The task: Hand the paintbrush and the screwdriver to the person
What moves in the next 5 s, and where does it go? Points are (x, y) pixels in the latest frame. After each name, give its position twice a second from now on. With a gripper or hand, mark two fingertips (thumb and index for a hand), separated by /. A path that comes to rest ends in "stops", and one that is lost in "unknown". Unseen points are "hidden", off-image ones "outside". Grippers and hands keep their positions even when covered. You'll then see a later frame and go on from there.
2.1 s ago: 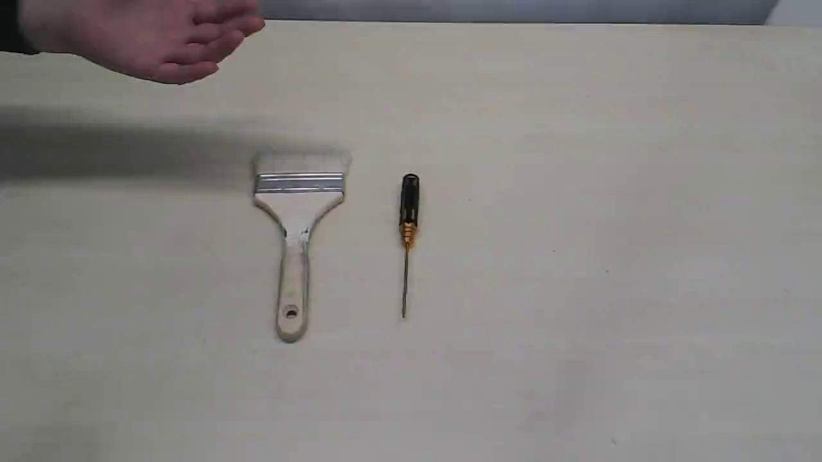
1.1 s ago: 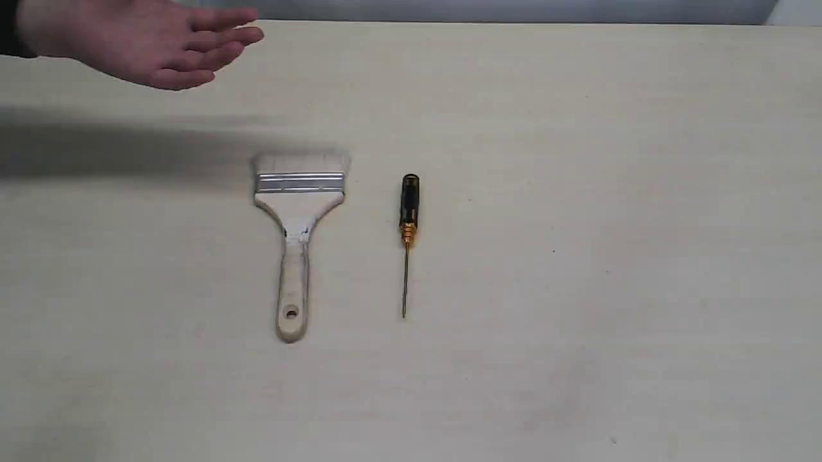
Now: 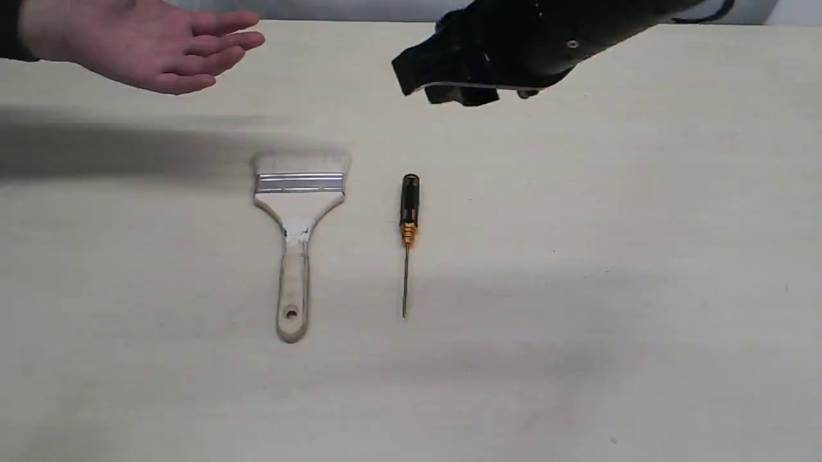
black and gold screwdriver: (408, 239) (408, 239) (408, 239) (408, 239) (411, 241) (423, 236) (322, 116) (214, 77) (195, 126) (164, 150) hidden
person's hand: (162, 0)/(258, 18) (163, 0)/(260, 19) (164, 0)/(262, 19) (167, 0)/(263, 19) (167, 0)/(263, 22) (167, 0)/(263, 19) (167, 0)/(262, 21) (169, 0)/(266, 31) (169, 33)/(246, 85) (163, 77)/(217, 119) outside
robot's right gripper: (420, 91)/(468, 76) (414, 173)/(456, 159) (375, 195)/(414, 181) (386, 208)/(424, 194) (386, 214)/(415, 204) (394, 207)/(413, 200) (285, 79)/(308, 72) (163, 29)/(188, 22) (150, 76)/(200, 59) (196, 53)/(252, 33) (244, 125)/(295, 105)

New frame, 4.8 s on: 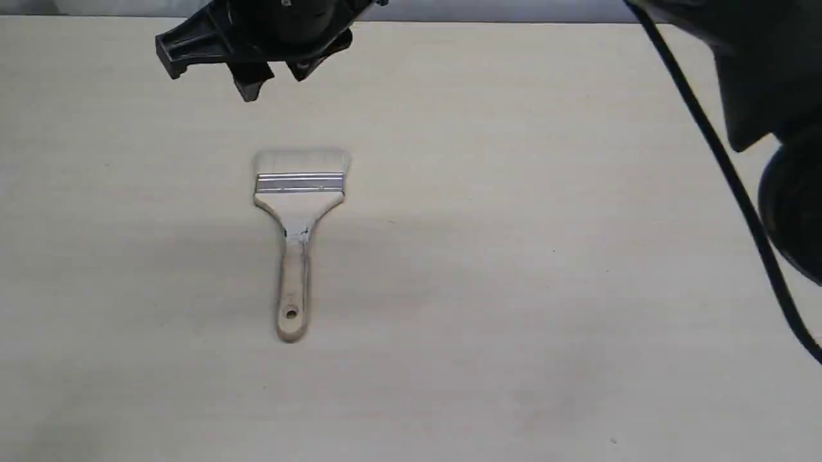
wooden-handled paintbrush: (298, 234) (298, 234) (294, 230) (283, 223) (270, 219) (131, 172) (126, 49) (157, 103) (45, 144) hidden hidden
person's hand: outside outside (169, 0)/(267, 27) (167, 0)/(262, 37) (163, 0)/(256, 39) (161, 4)/(257, 46) (164, 15)/(262, 73) (157, 32)/(256, 81) (18, 67)/(22, 127) outside outside
robot's right gripper: (236, 91)/(290, 71) (258, 214)/(304, 196) (274, 253)/(318, 237) (267, 235)/(299, 226) (267, 234)/(298, 223) (133, 202)/(171, 181) (103, 70)/(146, 56) (165, 125)/(206, 102) (256, 51)/(261, 47) outside outside

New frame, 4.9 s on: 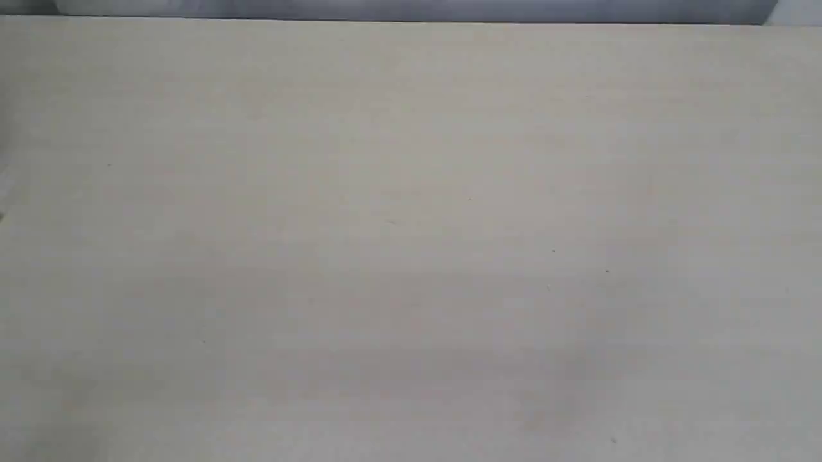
robot's right gripper: outside outside (776, 67)/(784, 64) outside outside outside outside outside outside outside outside

